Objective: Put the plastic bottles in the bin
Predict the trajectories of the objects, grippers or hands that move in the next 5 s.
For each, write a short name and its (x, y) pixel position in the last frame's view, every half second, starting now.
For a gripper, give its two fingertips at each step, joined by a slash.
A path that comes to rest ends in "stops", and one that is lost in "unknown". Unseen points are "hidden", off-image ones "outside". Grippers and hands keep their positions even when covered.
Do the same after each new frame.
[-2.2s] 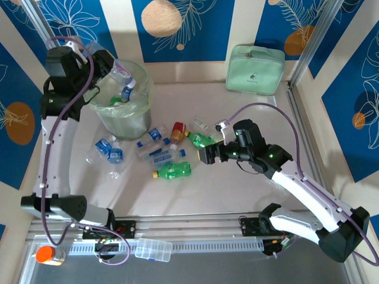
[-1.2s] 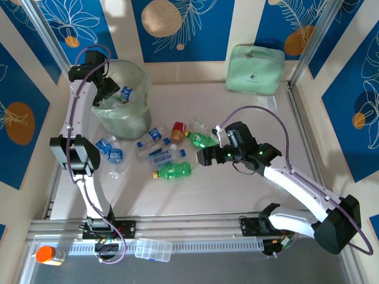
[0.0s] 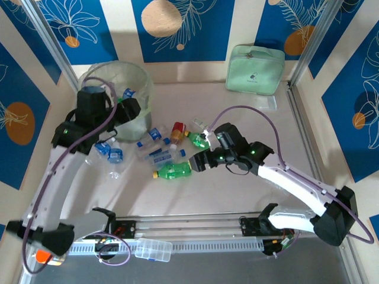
green bottle with yellow cap: (174, 171) (174, 171) (174, 171) (173, 173) (172, 176) (171, 179) (172, 174) (173, 169) (174, 165) (176, 161) (179, 159)
robot's left gripper: (122, 111)/(136, 105) (123, 153)/(137, 147) (128, 161)/(144, 157) (128, 155)/(144, 152) (128, 157)/(144, 153) (126, 159)/(143, 155) (127, 159)/(143, 155) (136, 158)/(148, 154) (150, 146)/(158, 143) (168, 145)/(174, 144) (172, 142)/(174, 142)
robot's right gripper: (192, 162)/(207, 153) (174, 171)/(188, 158) (165, 166)/(179, 154) (165, 170)/(178, 160) (169, 182)/(180, 168) (173, 188)/(181, 174) (174, 186)/(180, 176) (174, 179)/(180, 169) (174, 171)/(181, 163) (175, 168)/(182, 161) (177, 166)/(184, 160)

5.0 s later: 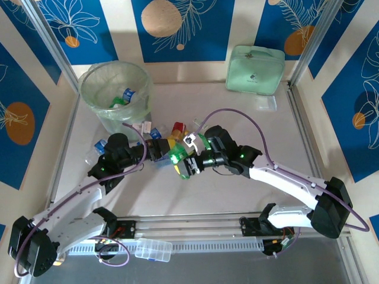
green bottle with yellow cap: (179, 159) (178, 153) (170, 139) (149, 111) (128, 82) (120, 74) (121, 82) (122, 89) (122, 94) (123, 97) (123, 97)
robot's left gripper: (172, 142)/(174, 142) (171, 138)/(173, 138) (161, 128)/(164, 128) (137, 92)/(141, 91) (111, 61)/(114, 58) (100, 64)/(102, 59) (108, 71)/(110, 67) (114, 85)/(117, 81) (111, 88)/(120, 77) (100, 79)/(111, 68) (127, 110)/(142, 106)
robot's right gripper: (177, 166)/(184, 160) (174, 167)/(186, 156) (179, 162)/(193, 151) (190, 153)/(205, 143) (191, 153)/(206, 144) (193, 153)/(208, 144) (194, 153)/(209, 144) (193, 154)/(208, 145) (190, 156)/(206, 147) stops

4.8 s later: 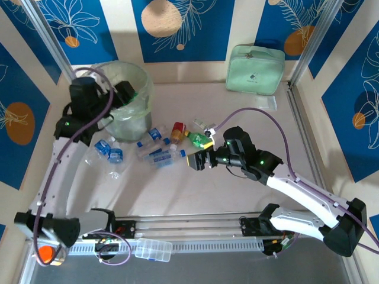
green bottle with yellow cap: (201, 140) (201, 141) (201, 142) (201, 143) (201, 143) (200, 145) (198, 147) (198, 150) (195, 148) (194, 146) (194, 140)
robot's left gripper: (116, 94)/(129, 86) (136, 133)/(151, 133) (135, 158)/(150, 157) (130, 175)/(145, 173) (149, 158)/(162, 158) (155, 148)/(167, 148) (152, 148)/(163, 149) (150, 151)/(161, 150) (150, 155)/(161, 153) (163, 145)/(173, 145) (180, 136)/(183, 135)
robot's right gripper: (189, 156)/(205, 146) (185, 153)/(202, 145) (181, 145)/(198, 139) (182, 140)/(200, 134) (195, 144)/(211, 134) (196, 148)/(208, 139) (196, 153)/(205, 147) (197, 158)/(206, 152) (196, 157)/(205, 152) (193, 154)/(201, 149) (190, 151)/(197, 146)

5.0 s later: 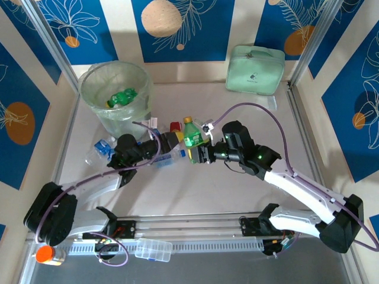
green bottle with yellow cap: (194, 140) (190, 142) (186, 143) (181, 144) (176, 143) (159, 125) (122, 90) (118, 94) (114, 98) (113, 100) (112, 101)
robot's left gripper: (180, 136)/(183, 135) (186, 133)/(186, 135) (189, 138)/(190, 141) (187, 139)/(189, 142) (177, 139)/(181, 141) (156, 118)/(165, 118) (113, 84)/(122, 77) (100, 75)/(109, 66) (99, 88)/(110, 82) (99, 96)/(111, 92) (100, 93)/(117, 85)
robot's right gripper: (190, 151)/(197, 146) (187, 152)/(195, 147) (185, 153)/(192, 148) (183, 156)/(195, 146) (189, 153)/(204, 142) (196, 149)/(212, 139) (202, 147)/(220, 139) (202, 147)/(220, 139) (201, 149)/(219, 141) stops

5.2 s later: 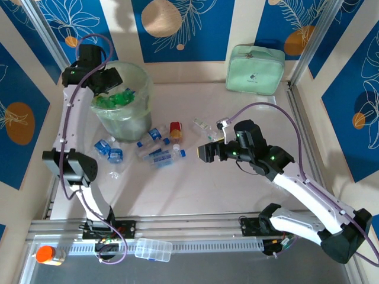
clear bottle with white cap: (205, 129) (205, 129) (205, 129) (205, 129) (205, 129) (205, 130) (204, 128) (195, 128) (182, 139) (175, 141) (172, 142)
robot's left gripper: (99, 89)/(116, 80) (128, 103)/(143, 100) (137, 146)/(150, 146) (136, 148)/(150, 150) (137, 148)/(150, 151) (136, 148)/(150, 151) (135, 148)/(149, 150) (140, 148)/(153, 146) (163, 140)/(167, 141) (174, 140)/(175, 144) (175, 138)/(175, 142)
robot's right gripper: (200, 148)/(218, 141) (202, 136)/(220, 133) (204, 129)/(222, 128) (198, 129)/(215, 123) (200, 140)/(215, 133) (205, 141)/(212, 138) (207, 139)/(214, 136) (193, 144)/(200, 141) (181, 154)/(186, 151) (174, 158)/(176, 155) (171, 158)/(172, 155)

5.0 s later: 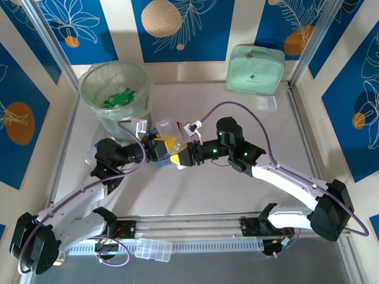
clear bottle with white cap: (172, 142) (171, 141) (164, 127) (143, 88) (116, 63) (119, 71) (123, 80) (125, 83) stops
robot's left gripper: (175, 138)/(175, 142) (176, 138)/(175, 141) (167, 129)/(171, 133) (139, 84)/(146, 83) (109, 72)/(115, 62) (117, 92)/(122, 82) (118, 94)/(127, 77) (109, 83)/(119, 65) (133, 115)/(147, 104) (111, 150)/(131, 142) (101, 165)/(121, 155)
robot's right gripper: (171, 158)/(172, 155) (172, 158)/(176, 153) (181, 157)/(189, 150) (196, 144)/(208, 140) (195, 152)/(209, 148) (195, 153)/(209, 149) (194, 154)/(209, 150) (194, 153)/(210, 148) (189, 150)/(204, 147) stops

